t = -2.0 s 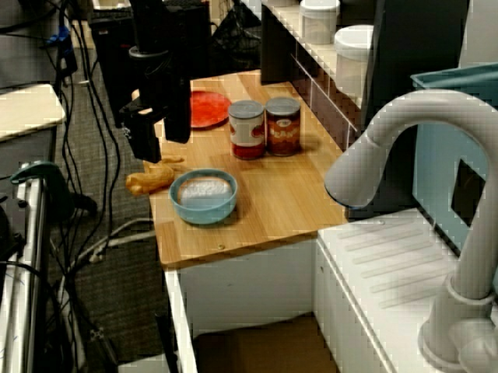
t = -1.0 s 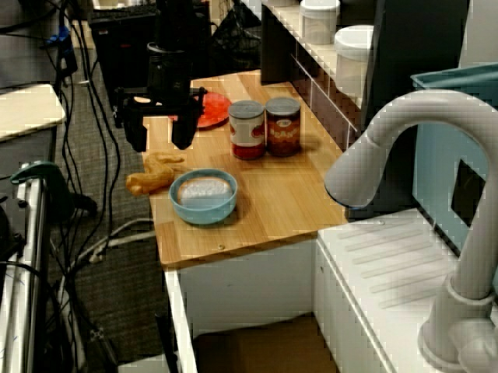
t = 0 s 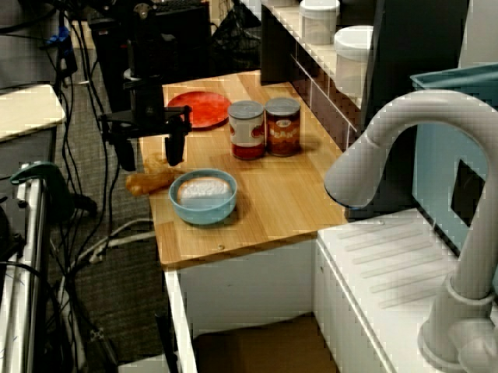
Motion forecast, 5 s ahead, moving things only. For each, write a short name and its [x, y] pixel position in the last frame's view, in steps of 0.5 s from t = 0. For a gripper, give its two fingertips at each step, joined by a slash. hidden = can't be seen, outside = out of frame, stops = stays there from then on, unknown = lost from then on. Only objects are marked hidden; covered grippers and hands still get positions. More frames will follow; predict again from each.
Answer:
black robot gripper: [129, 169]/[174, 164] [132, 169]/[177, 164] [132, 166]/[177, 162] [131, 165]/[175, 161] [135, 162]/[177, 157] [147, 160]/[184, 148] [160, 169]/[184, 151] [174, 184]/[186, 160] [187, 195]/[192, 170] [191, 197]/[197, 171] [191, 199]/[196, 173]

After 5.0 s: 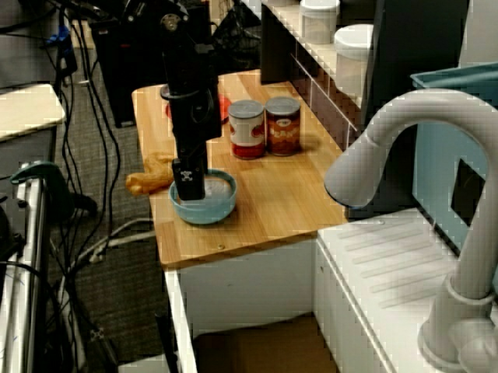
white and orange toy sushi: [205, 192] [204, 192] [203, 193] [201, 194] [198, 160] [193, 126] [186, 96] [178, 81] [176, 82] [171, 85] [169, 88]
black robot gripper: [191, 199]/[196, 173] [197, 203]/[200, 177] [200, 208]/[202, 183] [198, 211]/[201, 190] [194, 174]/[198, 155] [187, 139]/[194, 122] [180, 107]/[187, 92] [173, 93]/[178, 79] [171, 94]/[176, 79] [167, 99]/[173, 83] [168, 101]/[171, 85]

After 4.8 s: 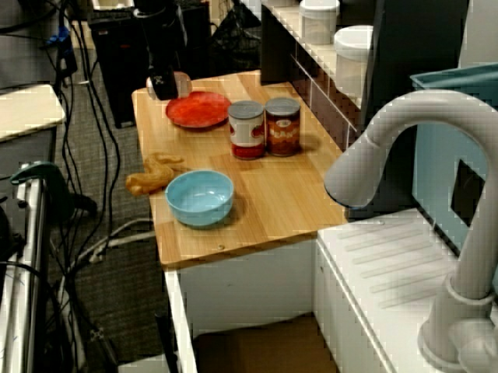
white and orange toy sushi: [169, 85] [170, 91] [175, 92] [190, 94] [193, 102] stops
black robot gripper: [167, 99]/[171, 83] [170, 105]/[172, 88] [177, 106]/[177, 89] [191, 106]/[190, 91] [193, 109]/[193, 90] [190, 100]/[192, 81] [185, 92]/[188, 75] [180, 86]/[183, 71] [174, 81]/[178, 67] [172, 82]/[175, 71] [170, 83]/[172, 75]

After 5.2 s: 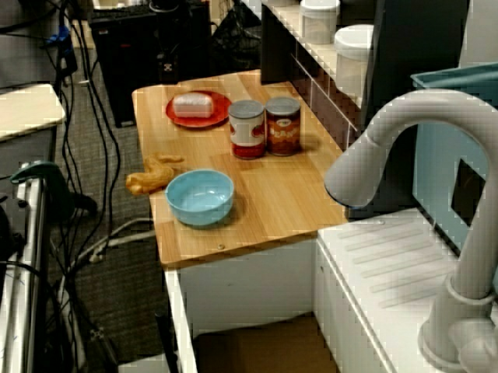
white and orange toy sushi: [193, 106] [193, 106] [193, 106] [193, 106] [193, 106] [193, 111] [192, 113] [192, 115] [192, 121] [191, 127] [191, 133]
red plate: [198, 109] [198, 109] [198, 109] [198, 109] [198, 110] [198, 116] [198, 117] [198, 120] [198, 127] [197, 134] [196, 141]
black robot gripper: [169, 83]/[171, 77] [168, 89]/[171, 85] [170, 88]/[173, 85] [176, 91]/[178, 88] [184, 95]/[186, 92] [189, 99]/[191, 96] [193, 101]/[196, 98] [196, 104]/[199, 100] [193, 109]/[196, 105] [190, 113]/[194, 110] [188, 117]/[191, 114]

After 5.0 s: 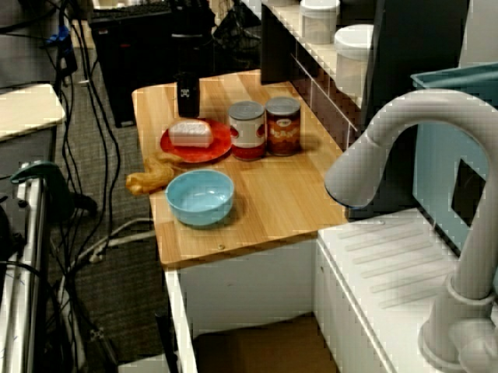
light blue bowl: [200, 197] [200, 197] [200, 197] [200, 197] [200, 197] [200, 197] [200, 197] [200, 197] [201, 198] [205, 200] [235, 212]
black robot gripper: [188, 117]/[191, 114] [188, 115]/[193, 111] [194, 105]/[205, 99] [192, 119]/[211, 111] [176, 136]/[197, 126] [159, 152]/[183, 140] [154, 166]/[170, 157] [162, 166]/[169, 163] [165, 174]/[172, 171] [169, 188]/[177, 184] [193, 210]/[200, 206]

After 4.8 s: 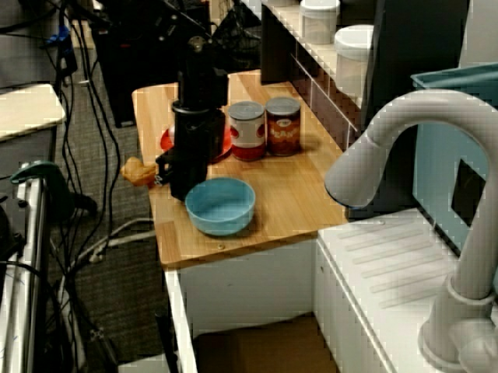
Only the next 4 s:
light blue bowl: [220, 206] [257, 221] [284, 284] [296, 321] [300, 328] stops
black robot gripper: [181, 200]/[189, 196] [210, 224]/[218, 220] [221, 233]/[229, 229] [217, 233]/[230, 229] [195, 212]/[217, 203] [175, 180]/[200, 168] [174, 176]/[198, 163] [179, 175]/[200, 162] [185, 172]/[201, 156]

